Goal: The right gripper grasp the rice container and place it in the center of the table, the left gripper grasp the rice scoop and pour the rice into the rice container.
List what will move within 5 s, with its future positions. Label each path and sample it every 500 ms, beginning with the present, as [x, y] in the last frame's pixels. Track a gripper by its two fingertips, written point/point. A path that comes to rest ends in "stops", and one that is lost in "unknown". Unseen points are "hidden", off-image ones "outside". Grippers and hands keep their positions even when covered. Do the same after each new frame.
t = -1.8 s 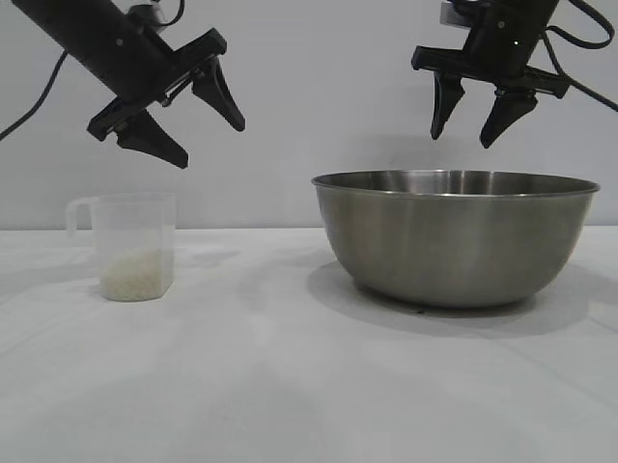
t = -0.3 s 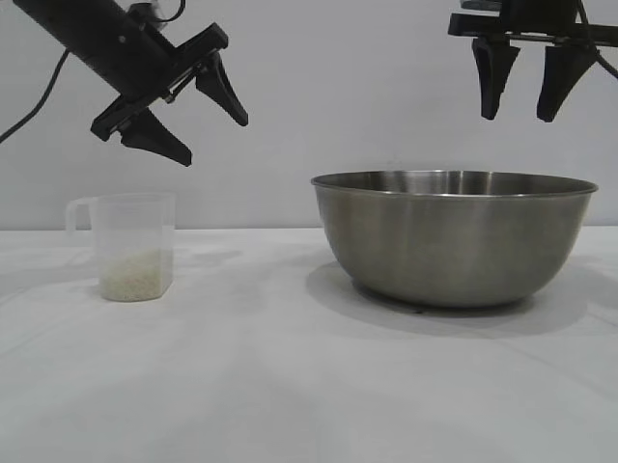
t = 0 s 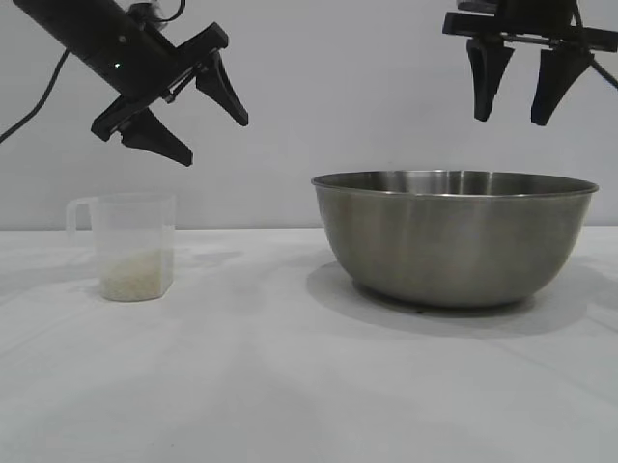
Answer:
stainless steel bowl: [455, 237] [455, 237] [440, 233] [383, 230] [349, 240] [333, 245] stops
left gripper: [189, 162]/[245, 123] [191, 162]/[247, 123] [193, 162]/[249, 122] [193, 162]/[249, 122] [195, 161]/[250, 118] [198, 159]/[252, 115] [202, 158]/[255, 111] [206, 157]/[259, 109] [210, 157]/[263, 107] stops
right gripper: [481, 120]/[539, 123] [513, 197]/[575, 199] [543, 217]/[561, 217] [495, 205]/[508, 206] [444, 226]/[483, 232] [455, 188]/[512, 194] [524, 95]/[590, 94] outside outside outside outside

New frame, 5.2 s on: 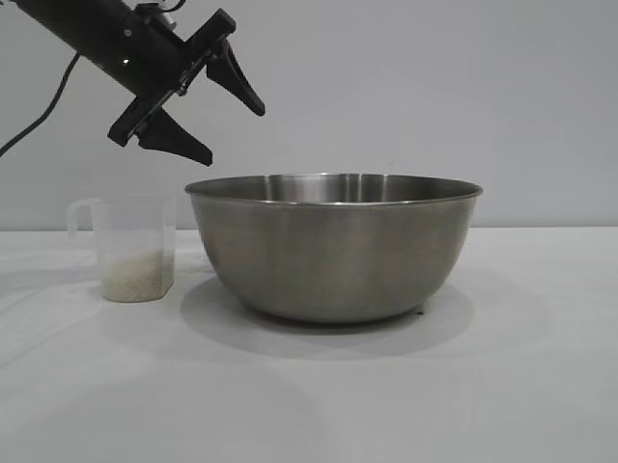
left gripper: [210, 161]/[263, 113] [122, 94]/[170, 59] [0, 34]/[43, 23] [0, 74]/[14, 58] [0, 154]/[33, 139] outside [0, 183]/[98, 148] outside outside outside [0, 106]/[41, 106]

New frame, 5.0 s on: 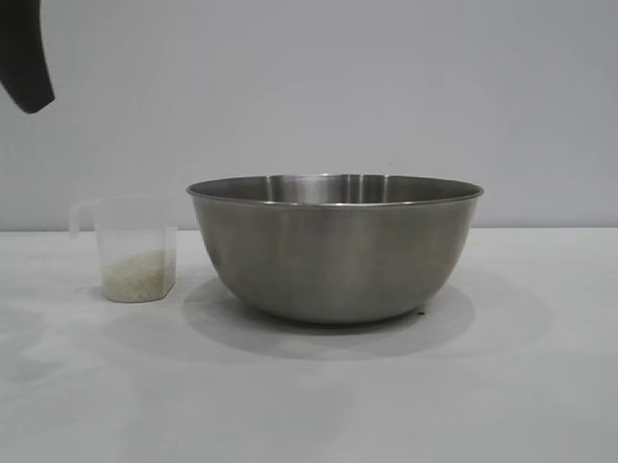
clear plastic measuring cup: [129, 246] [129, 246] [129, 246] [129, 246] [129, 246] [129, 246] [129, 246] [134, 246] [140, 246] [142, 235] [190, 84]
left gripper: [0, 106]/[41, 106] [0, 140]/[50, 142] [0, 154]/[43, 146] outside outside outside [81, 242]/[97, 216] [99, 237]/[116, 219] [119, 226]/[133, 218] [132, 207]/[143, 203] [169, 64]/[178, 67]

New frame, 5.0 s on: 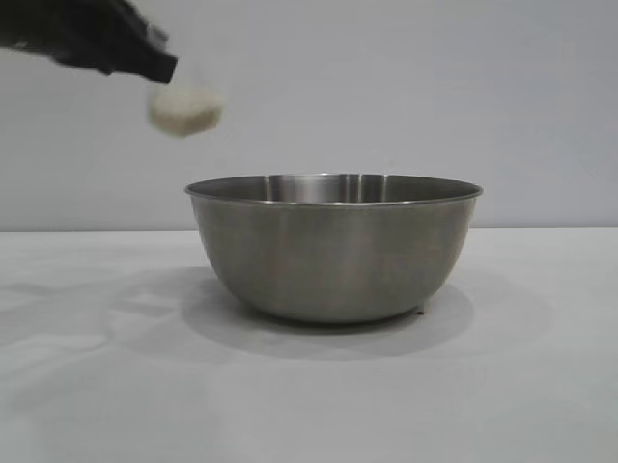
clear plastic measuring cup: [186, 84] [231, 91] [271, 95] [307, 97] [304, 95] [297, 91] [305, 94] [293, 83] [206, 82] [123, 146] [120, 186]
left gripper: [164, 66]/[173, 69] [226, 46]/[232, 41] [280, 40]/[287, 29] [326, 44]/[336, 31] [337, 48]/[342, 35] [339, 50]/[346, 38] [344, 50]/[350, 36] [307, 37]/[318, 24] [209, 68]/[218, 64] [134, 132]/[143, 130] [109, 188]/[116, 175]

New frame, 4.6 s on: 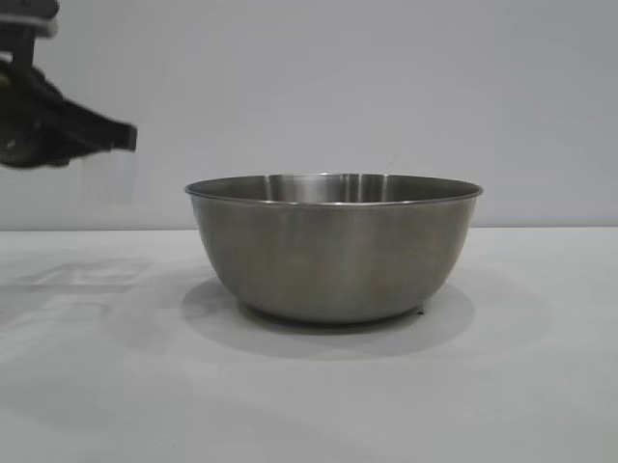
clear plastic measuring cup: [113, 155] [121, 190] [128, 224] [131, 238] stops
left gripper: [126, 140]/[134, 138] [106, 195]/[114, 181] [87, 249]/[93, 223] [46, 224]/[72, 203] [0, 159]/[53, 150] outside outside outside outside outside outside

